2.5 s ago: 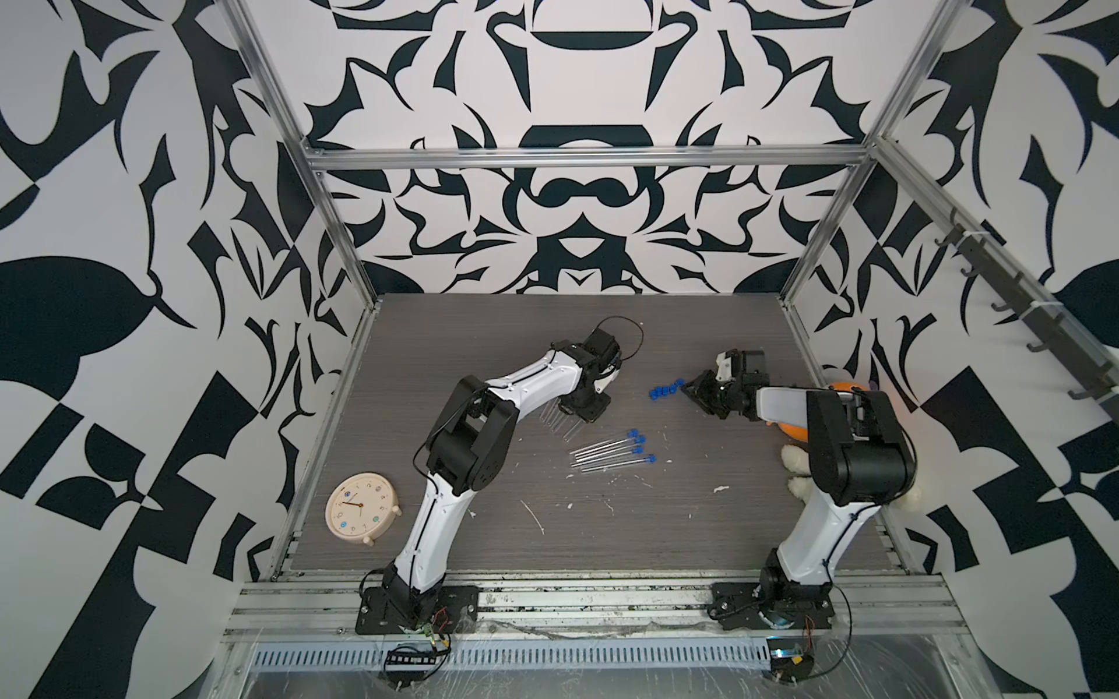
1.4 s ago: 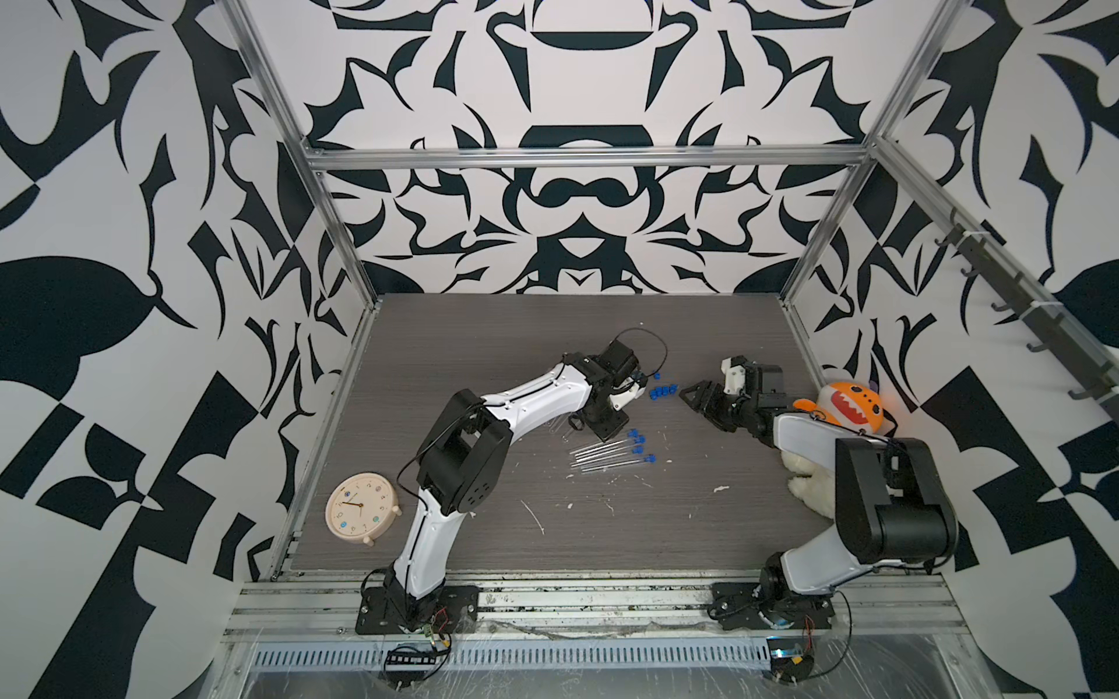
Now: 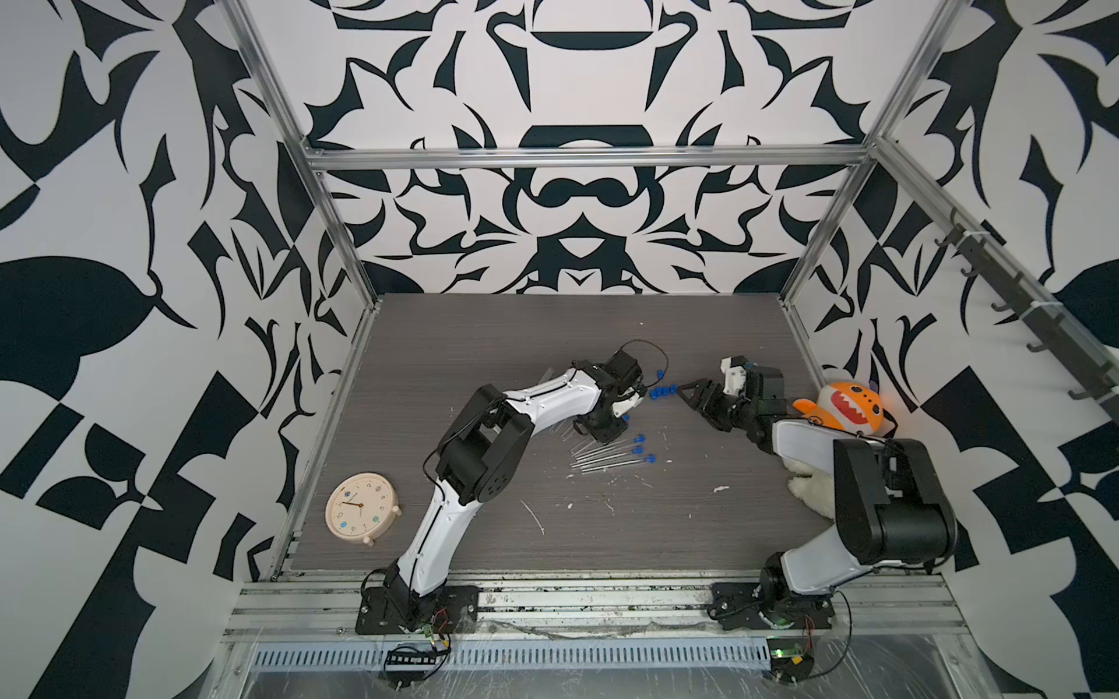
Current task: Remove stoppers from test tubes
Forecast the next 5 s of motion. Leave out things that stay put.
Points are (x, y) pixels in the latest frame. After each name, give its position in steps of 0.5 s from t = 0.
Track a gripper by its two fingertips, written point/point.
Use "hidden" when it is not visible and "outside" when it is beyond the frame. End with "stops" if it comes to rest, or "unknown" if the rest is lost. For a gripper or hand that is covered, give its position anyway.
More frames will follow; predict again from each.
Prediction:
clear test tube: (600, 442) (601, 433) (603, 423) (605, 420) (608, 420) (610, 418) (610, 417) (610, 416) (610, 416) (604, 420) (600, 418)
blue stopper: (629, 432) (630, 417) (631, 401) (633, 397) (636, 395) (638, 393) (638, 393) (638, 392) (638, 391) (631, 394) (627, 392)
left gripper: (603, 439)/(607, 444) (604, 430)/(607, 435) (605, 421)/(608, 426) (606, 419)/(610, 424) (608, 418)/(612, 423) (608, 416)/(612, 421) (608, 416)/(612, 421) (608, 416)/(612, 421) (608, 416)/(612, 421) (602, 420)/(607, 425) (599, 417)/(604, 422)
right gripper: (677, 386)/(678, 395) (667, 386)/(669, 396) (658, 386)/(659, 397) (649, 385)/(650, 396) (640, 385)/(642, 395) (635, 386)/(636, 395) (635, 386)/(636, 395) (635, 385)/(636, 394) (635, 384)/(636, 391) (637, 372)/(639, 379) (636, 368)/(636, 379)

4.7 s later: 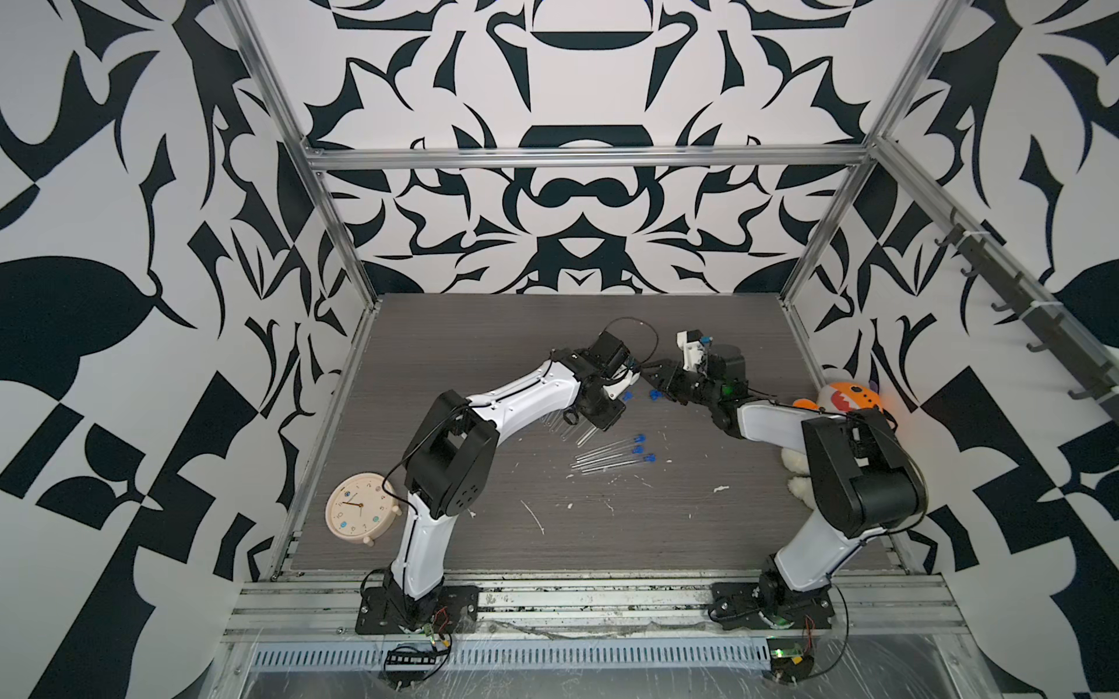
blue stopper: (628, 395) (629, 389) (631, 385) (631, 384) (632, 386) (633, 388) (633, 384) (633, 380) (634, 380) (631, 386) (604, 414)

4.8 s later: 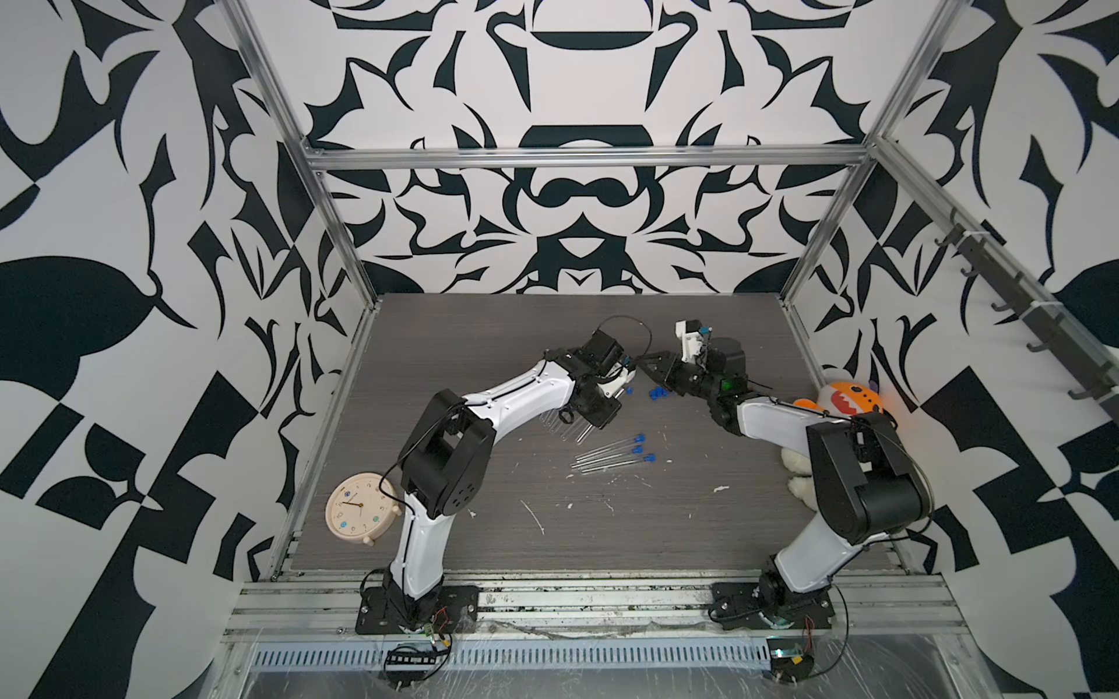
blue stopper: (626, 393) (570, 446) (566, 472) stops
left gripper: (596, 419)/(601, 425) (594, 421)/(600, 426) (600, 416)/(603, 421) (593, 419)/(598, 425) (591, 419)/(600, 426) (596, 421)/(605, 428) (602, 435)/(609, 442) (605, 442)/(610, 449) (607, 446)/(610, 453) (607, 439)/(610, 445) (607, 436)/(610, 441)
right gripper: (636, 358)/(638, 365) (645, 360)/(647, 369) (678, 376)/(680, 384) (675, 377)/(677, 386) (680, 377)/(682, 386) (683, 383)/(683, 391) (681, 397)/(681, 404) stops

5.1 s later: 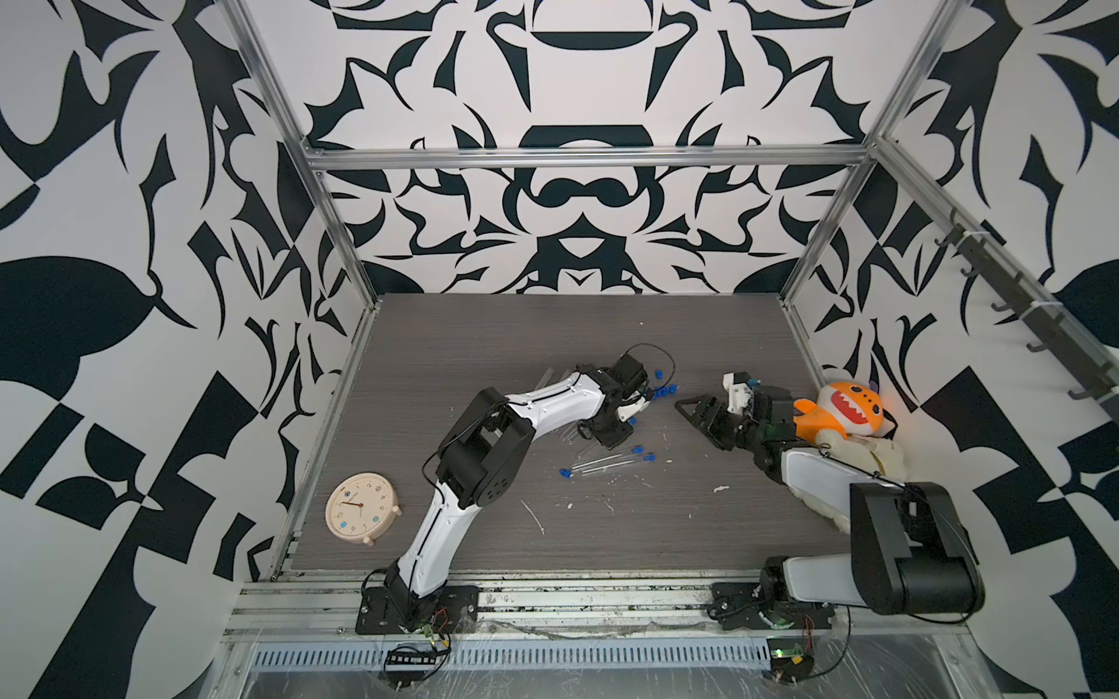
clear test tube: (605, 437) (615, 420) (615, 419) (616, 419) (617, 418) (617, 421) (617, 419) (615, 419) (602, 428) stops
blue stopper: (633, 421) (643, 397) (645, 395) (645, 393) (645, 392) (647, 393) (647, 389) (650, 385) (660, 372) (682, 397) (685, 401)
right gripper: (673, 400)/(675, 409) (655, 399)/(657, 407) (642, 390)/(643, 398) (642, 389)/(642, 396) (642, 388)/(642, 395) (645, 389)/(645, 396) (645, 386)/(645, 393) (648, 382)/(648, 389) (657, 367)/(657, 374) (678, 393)/(679, 400) (681, 397)/(683, 404)

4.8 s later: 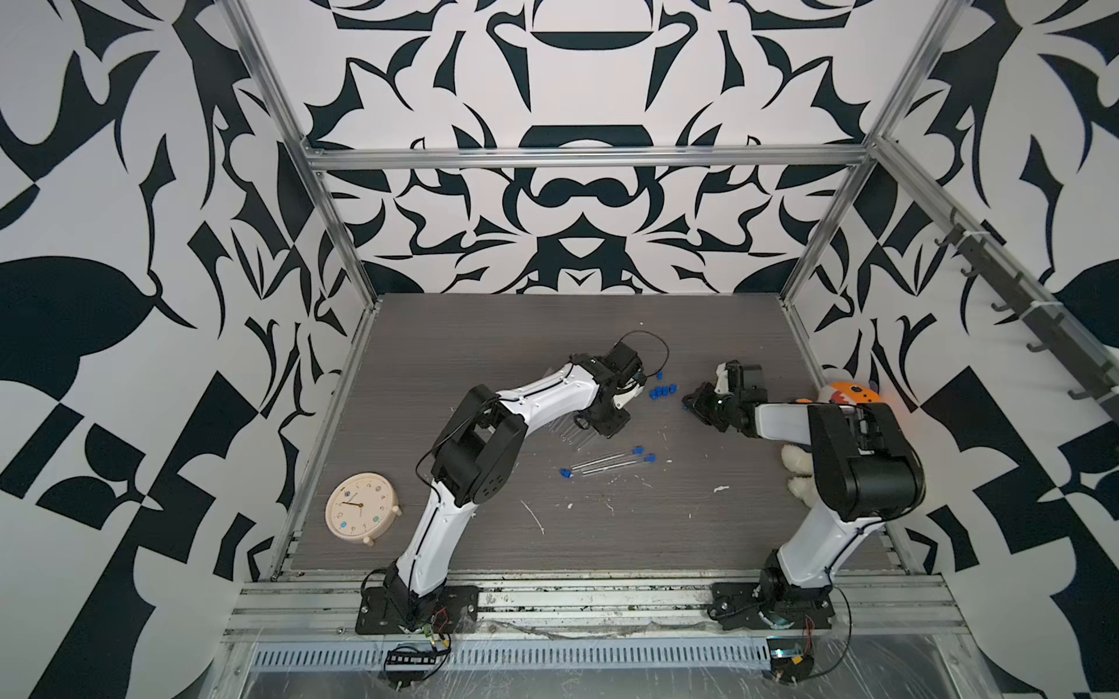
blue stopper: (638, 449) (638, 449) (638, 449) (638, 449) (638, 449) (638, 449) (636, 441) (633, 437) (633, 436) (634, 424) (638, 414)
left gripper: (605, 428)/(610, 433) (602, 431)/(608, 437) (601, 431)/(608, 437) (603, 434)/(611, 441) (608, 449)/(616, 456) (609, 454)/(614, 461) (608, 450)/(612, 456) (607, 448)/(611, 453) (607, 447)/(610, 453) (607, 440)/(612, 446) (610, 435)/(615, 440)
right gripper: (682, 398)/(684, 405) (681, 394)/(683, 402) (683, 388)/(684, 397) (690, 393)/(690, 402) (683, 411)/(683, 420) (679, 415)/(680, 423) (678, 412)/(680, 420) (678, 411)/(680, 419) (678, 409)/(680, 418) (677, 410)/(679, 419) (657, 407)/(658, 416)

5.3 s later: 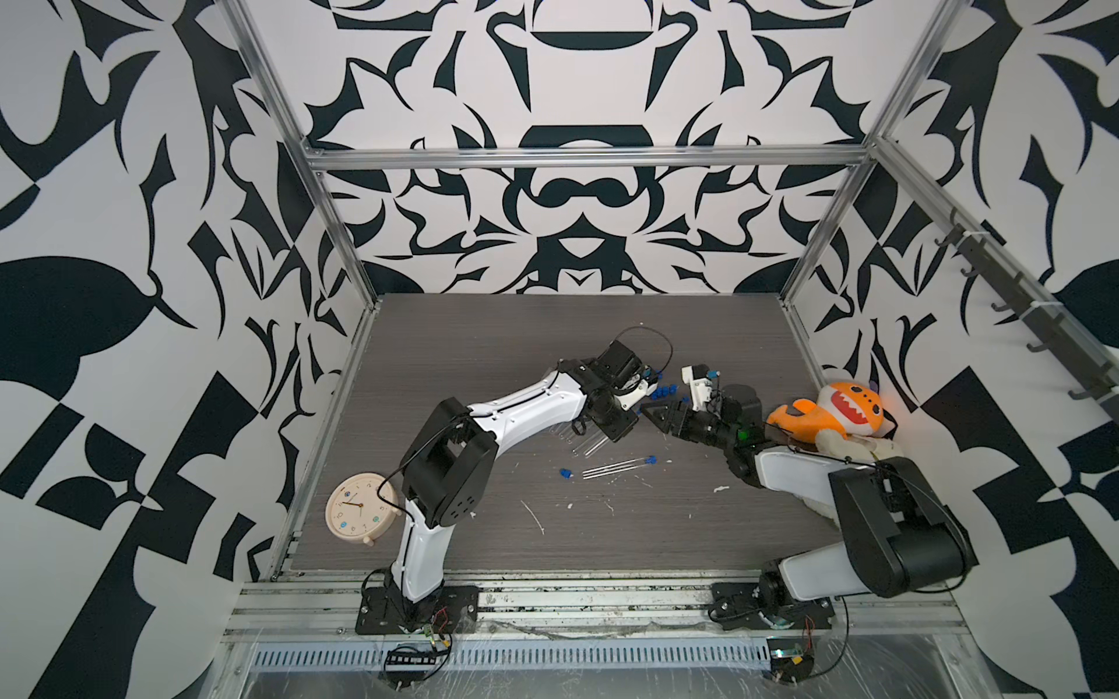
right gripper: (640, 404)/(642, 412) (639, 403)/(640, 411) (639, 402)/(639, 410) (638, 402)/(638, 409) (637, 402)/(637, 409) (636, 402)/(636, 409) (636, 401)/(636, 407) (637, 398)/(637, 403) (640, 395)/(640, 400) (649, 392)/(649, 398) (666, 390)/(667, 398)

